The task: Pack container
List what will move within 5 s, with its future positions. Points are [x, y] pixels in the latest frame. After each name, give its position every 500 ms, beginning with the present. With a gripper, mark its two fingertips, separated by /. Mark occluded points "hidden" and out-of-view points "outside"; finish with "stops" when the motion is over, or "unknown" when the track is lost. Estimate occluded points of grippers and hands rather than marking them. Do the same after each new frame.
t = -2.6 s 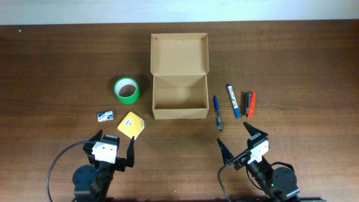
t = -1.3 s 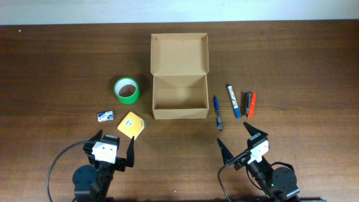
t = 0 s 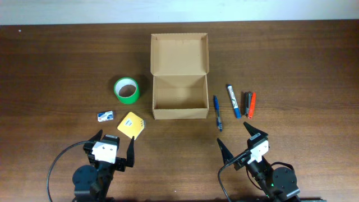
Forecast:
green tape roll: [127, 91] [127, 91] [127, 91] [127, 91] [127, 91] [127, 91] [127, 91] [126, 92] [123, 95] [120, 85] [150, 62]
robot's left gripper: [104, 132]/[133, 138] [104, 132]/[133, 138] [104, 129]/[133, 134] [94, 96]/[125, 99] [98, 75]/[127, 76] [99, 78]/[126, 78] [100, 90]/[125, 89] [105, 94]/[121, 93] [112, 94]/[114, 94] [110, 90]/[111, 90] [144, 46]/[146, 46]

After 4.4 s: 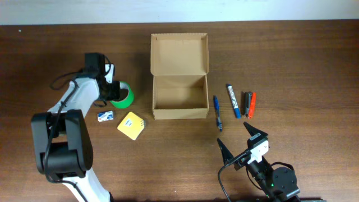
green tape roll: [121, 95] [140, 63] [182, 62] [178, 82] [175, 86] [175, 89] [174, 90] [174, 90] [173, 91] [169, 94] [167, 95]
robot's left gripper: [111, 94]/[112, 94] [129, 46]/[131, 46] [172, 58]/[173, 58] [166, 83]/[167, 83] [163, 88]/[164, 87] [164, 86]/[165, 86] [164, 89]/[165, 89] [163, 88]/[164, 88] [163, 87]/[164, 88] [159, 85]/[165, 88] [157, 84]/[167, 88]

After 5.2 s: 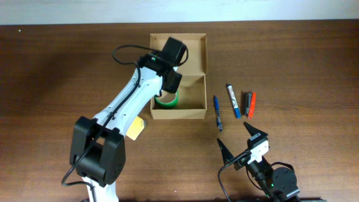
robot's left gripper: [160, 81]/[170, 85] [148, 80]/[159, 82] [110, 121]/[126, 123] [105, 146]/[134, 151] [123, 126]/[150, 136] [114, 123]/[140, 131] [116, 125]/[142, 135] [122, 125]/[143, 139] [124, 115]/[145, 129] [120, 123]/[141, 138] [117, 122]/[138, 137]

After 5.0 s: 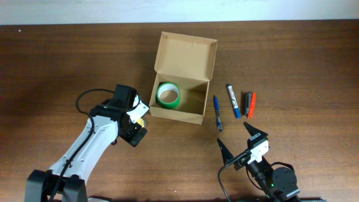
yellow notepad: [131, 126] [131, 126] [132, 123] [132, 122] [133, 122] [134, 119] [137, 105] [140, 91] [153, 77] [186, 84] [196, 89]
robot's left gripper: [117, 122]/[138, 137] [117, 125]/[138, 140] [114, 125]/[135, 138] [119, 121]/[141, 133] [121, 122]/[144, 131] [124, 123]/[143, 130] [124, 123]/[143, 130] [120, 112]/[140, 118] [137, 76]/[160, 85] [180, 76]/[199, 87] [183, 90]/[203, 96]

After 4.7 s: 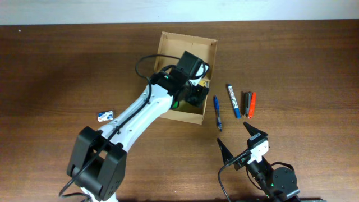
yellow notepad: [198, 88] [194, 90] hidden hidden hidden [191, 102] [191, 102] [191, 102] [191, 102] [191, 102] [191, 105]
robot's left gripper: [185, 86]/[204, 96] [182, 93]/[203, 98] [184, 91]/[204, 95] [184, 91]/[205, 94] [184, 91]/[205, 94] [184, 91]/[206, 94] [185, 91]/[205, 94] [171, 88]/[186, 91] [142, 93]/[156, 94] [148, 98]/[161, 100] [154, 104]/[156, 105]

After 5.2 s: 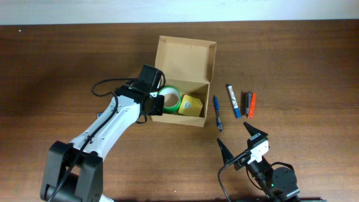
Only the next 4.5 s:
robot's left gripper: [153, 107]/[154, 107] [151, 112]/[151, 112] [147, 113]/[155, 112] [135, 103]/[148, 103] [107, 139]/[123, 140] [96, 139]/[131, 143] stops
robot's right gripper: [219, 139]/[244, 124] [219, 139]/[244, 124] [219, 139]/[244, 124] [219, 139]/[244, 124] [219, 139]/[244, 124] [219, 139]/[243, 124] [228, 134]/[238, 124] [233, 120]/[251, 116] [243, 74]/[271, 78] [242, 76]/[268, 80]

